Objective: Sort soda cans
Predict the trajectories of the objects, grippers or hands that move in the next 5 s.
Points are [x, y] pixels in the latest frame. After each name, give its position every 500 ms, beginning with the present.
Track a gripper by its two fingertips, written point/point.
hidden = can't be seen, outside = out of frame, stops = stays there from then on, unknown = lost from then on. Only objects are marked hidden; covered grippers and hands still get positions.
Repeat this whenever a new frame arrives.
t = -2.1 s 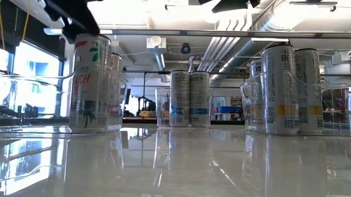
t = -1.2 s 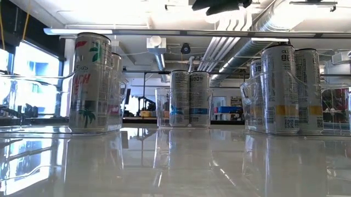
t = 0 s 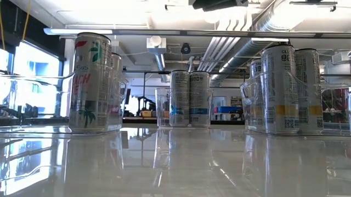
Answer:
white can with pink-red band: hidden hidden hidden [74, 7] [71, 5] [54, 44] [69, 78] [72, 87] [67, 88] [64, 89] [64, 89]
robot's left gripper: outside outside outside [73, 5]/outside outside [48, 37]/[38, 26] [70, 64]/[58, 59] [81, 72]/[69, 66] [78, 65]/[66, 56] [60, 38]/[52, 27] outside
robot's right gripper: [194, 7]/[203, 10] [198, 13]/[207, 16] [199, 12]/[208, 15] [201, 5]/[209, 11] [201, 6]/[210, 12] [201, 5]/[209, 12] [199, 1]/[208, 10] [200, 1]/[208, 11] [200, 1]/[208, 11] outside/[198, 10] outside

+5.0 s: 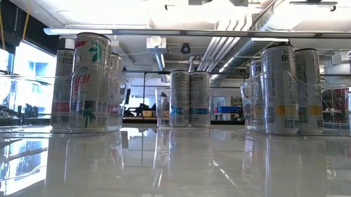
white can with red band: hidden hidden hidden hidden hidden hidden hidden [229, 32] [161, 52] [141, 60] [126, 67]
robot's right gripper: outside outside outside outside outside outside outside outside/[213, 6] [172, 14]/[165, 33] [162, 6]/[153, 31] outside

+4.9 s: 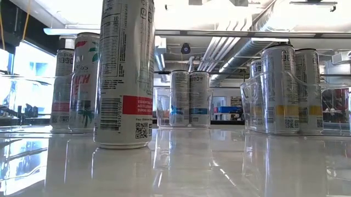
white can with red band: [126, 67] [126, 67] [126, 67] [128, 67] [133, 20] [100, 22] [57, 38] [48, 62] [52, 76] [54, 82] [54, 82]
robot's left gripper: outside outside [163, 7]/outside [158, 44]/[122, 24] outside outside [59, 18]/[43, 9] [71, 43]/[61, 34] [79, 56]/[68, 45] [87, 8]/outside outside

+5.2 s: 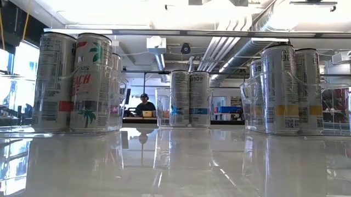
white can with blue band: hidden hidden hidden hidden hidden hidden [222, 38] [212, 55] [199, 75] [192, 88] [191, 89]
robot's right gripper: outside outside outside outside outside outside [196, 34]/[199, 27] [177, 31]/[186, 39] [178, 56]/[188, 66] [179, 62]/[191, 77] [175, 46]/[186, 57]

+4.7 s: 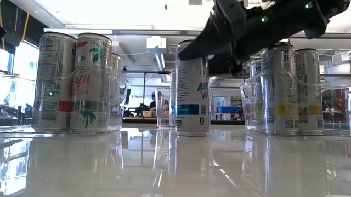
white can with blue band: [192, 88] [190, 89] [188, 59] hidden hidden hidden hidden hidden hidden hidden hidden
robot's left gripper: outside outside outside [45, 5]/outside outside outside outside outside outside outside outside
robot's right gripper: [179, 57]/[189, 73] [174, 46]/[184, 55] [179, 16]/[188, 27] [186, 4]/[194, 10] [185, 60]/[192, 63] [184, 80]/[191, 82] [184, 79]/[195, 82] [198, 40]/[208, 46] outside outside outside

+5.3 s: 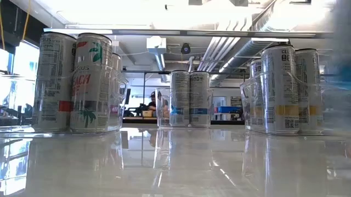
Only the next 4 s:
white can with blue band: [344, 66] [216, 74] [186, 82] [180, 90] [180, 90] [180, 90] [180, 90] [181, 90] [183, 39]
robot's left gripper: outside outside outside outside outside [181, 25]/[191, 7] [182, 47]/[189, 36] [182, 70]/[192, 64] [184, 19]/[192, 11]
robot's right gripper: outside [189, 35]/[195, 45] [176, 51]/[183, 61] [180, 26]/[187, 35] outside outside/[295, 30] [297, 2]/[282, 35] outside/[282, 32] outside/[281, 31]

